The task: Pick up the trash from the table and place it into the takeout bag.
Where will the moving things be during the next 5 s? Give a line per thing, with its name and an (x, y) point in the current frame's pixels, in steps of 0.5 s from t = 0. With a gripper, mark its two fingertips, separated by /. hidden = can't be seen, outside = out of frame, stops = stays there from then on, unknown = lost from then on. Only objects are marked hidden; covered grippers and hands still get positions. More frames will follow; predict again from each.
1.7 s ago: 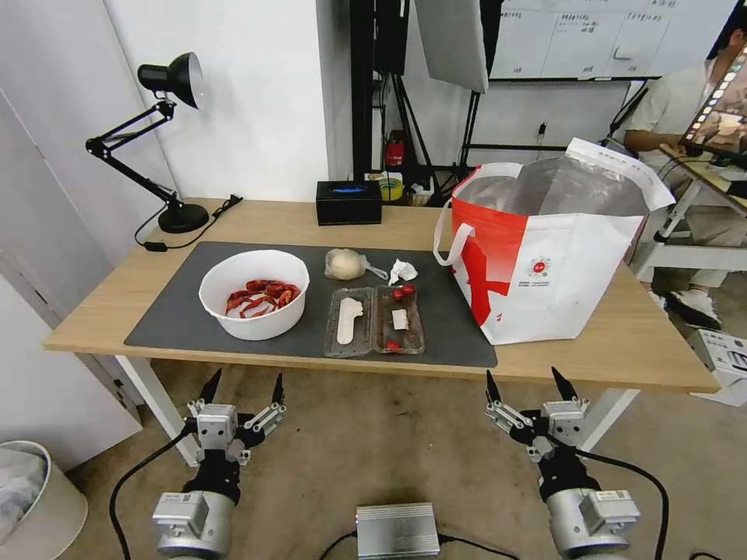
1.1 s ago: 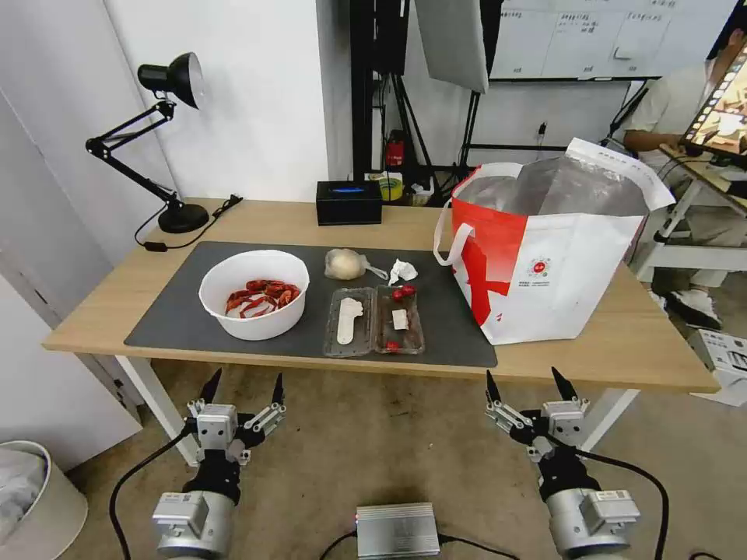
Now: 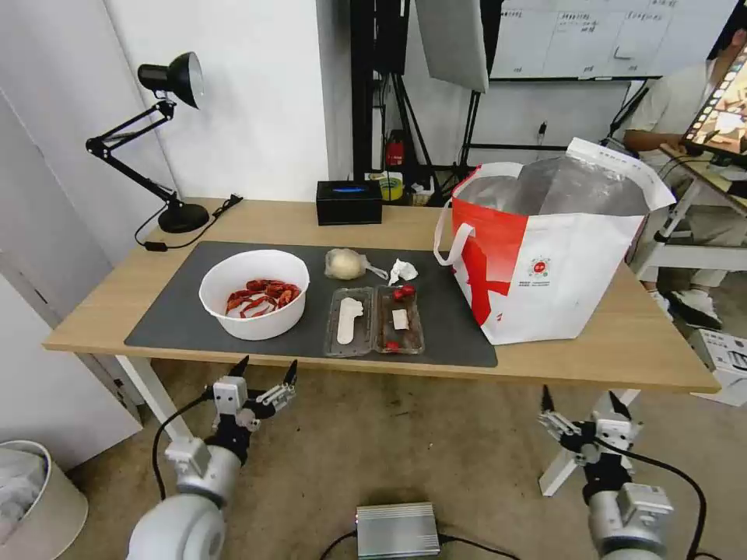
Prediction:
robot's left gripper: (247, 358)/(296, 361) (253, 349)/(297, 351) (264, 348)/(307, 348) (304, 353)/(340, 343) (332, 363)/(361, 342) (352, 366)/(375, 337) (371, 368)/(392, 336) (373, 361)/(393, 328) (370, 362)/(392, 329) (364, 357)/(387, 326) (352, 350)/(376, 322)
robot's right gripper: (614, 397)/(548, 389) (616, 396)/(550, 389) (613, 392)/(548, 385) (616, 382)/(548, 377) (607, 381)/(541, 377) (608, 384)/(542, 380) (610, 388)/(544, 384) (616, 390)/(549, 385) stops

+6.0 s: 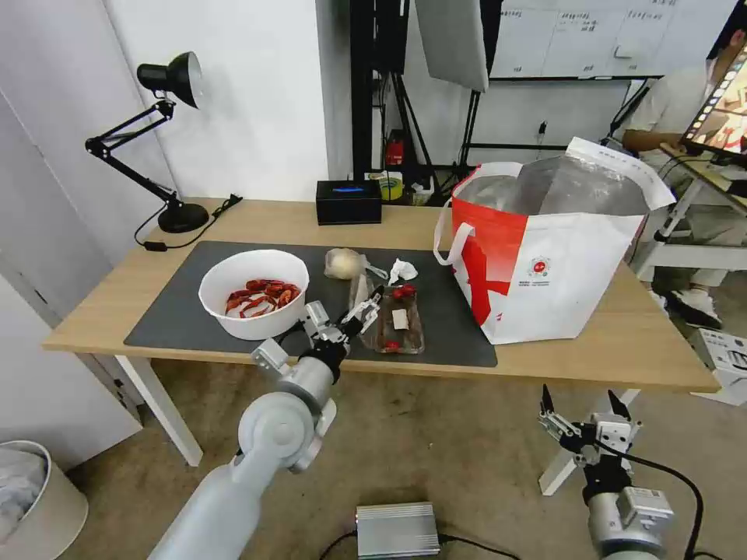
robot's left gripper: (352, 311)/(382, 287) (373, 305)/(406, 287) (379, 298)/(408, 299) (386, 304)/(392, 306) (399, 316)/(399, 316) (408, 323)/(408, 323) (403, 330)/(403, 331) (398, 333)/(398, 333) stops
robot's right gripper: (611, 395)/(546, 389) (613, 395)/(547, 388) (607, 388)/(541, 382) (588, 376)/(526, 371) (565, 371)/(510, 363) (529, 338)/(485, 325) (488, 326)/(450, 310) (451, 307)/(418, 288) (433, 313)/(401, 294) (422, 317)/(391, 298) (408, 313)/(394, 304)

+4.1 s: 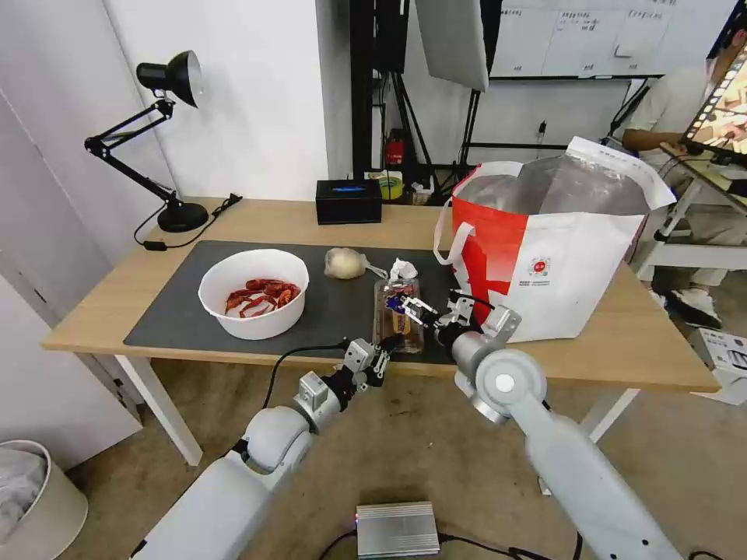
clear plastic clamshell box: (398, 317) (397, 317) (395, 316) (395, 317) (400, 316) (408, 312) (430, 298) (475, 259) (528, 210) (582, 161) (607, 141)
robot's left gripper: (401, 335)/(401, 335) (401, 336)/(401, 336) (401, 337)/(401, 337) (393, 332)/(393, 332) (369, 313)/(389, 324) (310, 301)/(353, 321) (286, 310)/(331, 326) stops
robot's right gripper: (431, 314)/(399, 295) (418, 317)/(391, 299) (407, 312)/(396, 306) (404, 310)/(404, 310) (408, 309)/(408, 309) (415, 298)/(414, 298) (437, 284)/(437, 284) (490, 247)/(490, 247) (567, 184)/(567, 184) (638, 112)/(638, 112) (629, 139)/(629, 139)

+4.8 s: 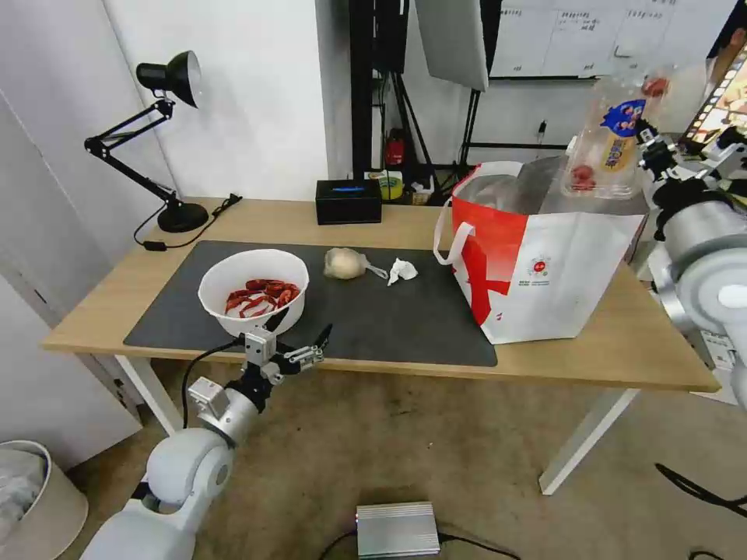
clear plastic clamshell box: (615, 132) (594, 156) (573, 179) (557, 198) hidden hidden hidden hidden hidden hidden hidden
robot's left gripper: (286, 310)/(331, 326) (289, 314)/(334, 330) (287, 314)/(332, 330) (286, 314)/(331, 329) (283, 310)/(328, 325) (271, 304)/(318, 318) (250, 302)/(298, 312) (237, 305)/(286, 313) (232, 309)/(280, 316) (229, 313)/(278, 320) (226, 312)/(275, 319)
robot's right gripper: (639, 125)/(639, 125) (610, 148)/(610, 148) (582, 175)/(582, 175) (581, 187)/(575, 175) (590, 172)/(573, 135) (579, 161)/(540, 143) (547, 218)/(500, 217) (542, 276)/(488, 280) (537, 322)/(484, 320) (527, 333)/(475, 332) (523, 333)/(471, 332)

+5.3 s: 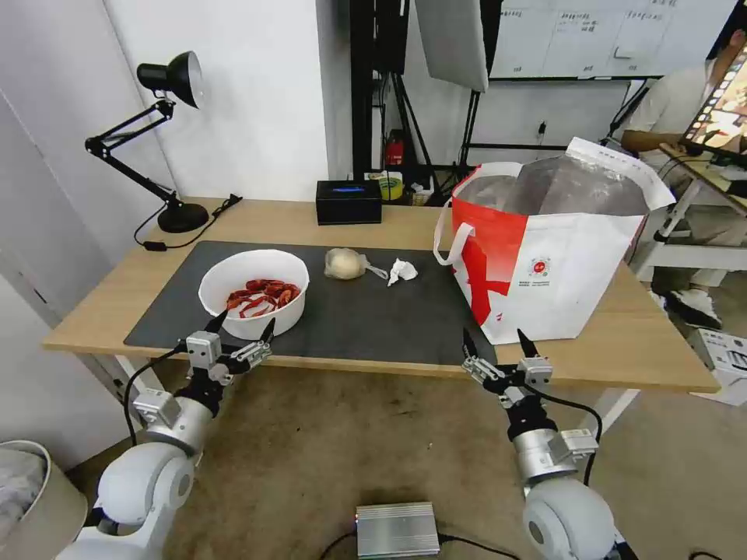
robot's left gripper: (225, 312)/(274, 320) (222, 312)/(273, 319) (224, 322)/(275, 329) (216, 326)/(269, 332) (202, 320)/(253, 324) (200, 320)/(252, 324) (193, 321)/(245, 324) (192, 323)/(243, 325) stops
robot's right gripper: (523, 333)/(471, 332) (500, 322)/(450, 325) (478, 302)/(432, 305) (444, 274)/(401, 278) (418, 248)/(377, 250) (421, 252)/(380, 251) (410, 257)/(371, 255) (413, 266)/(374, 264) (406, 269)/(381, 267) (395, 268)/(391, 268) (391, 253)/(391, 253)

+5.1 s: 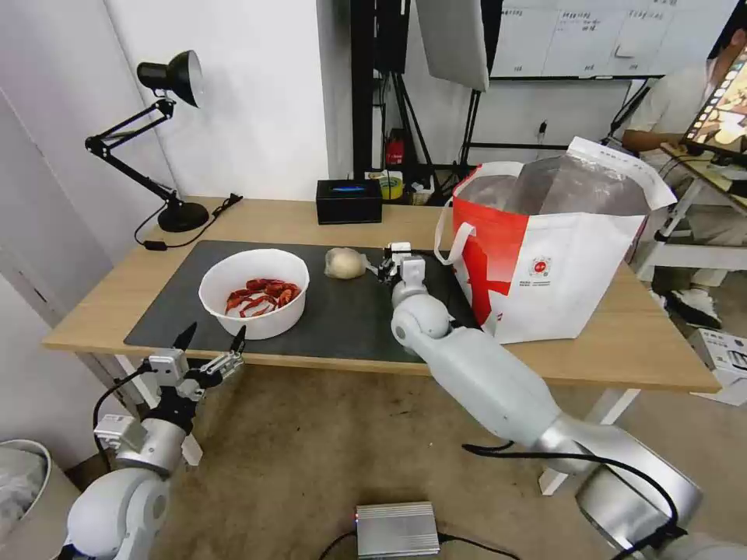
crumpled white tissue: hidden (393, 248) (397, 256) (448, 271) (495, 263) (552, 203) (588, 159) (596, 149) hidden hidden hidden
robot's left gripper: (193, 326)/(245, 328) (187, 327)/(239, 329) (181, 328)/(233, 329) (191, 329)/(243, 332) (207, 332)/(258, 336) (209, 331)/(260, 335) (213, 332)/(264, 337) stops
robot's right gripper: (390, 253)/(390, 253) (375, 244)/(375, 244) (387, 256)/(387, 256) (438, 274)/(438, 274) (484, 268)/(483, 268) (539, 202)/(539, 202) (574, 152)/(574, 152) (587, 148)/(586, 148) (584, 147)/(583, 147) (571, 176)/(571, 175) (578, 183)/(552, 177)

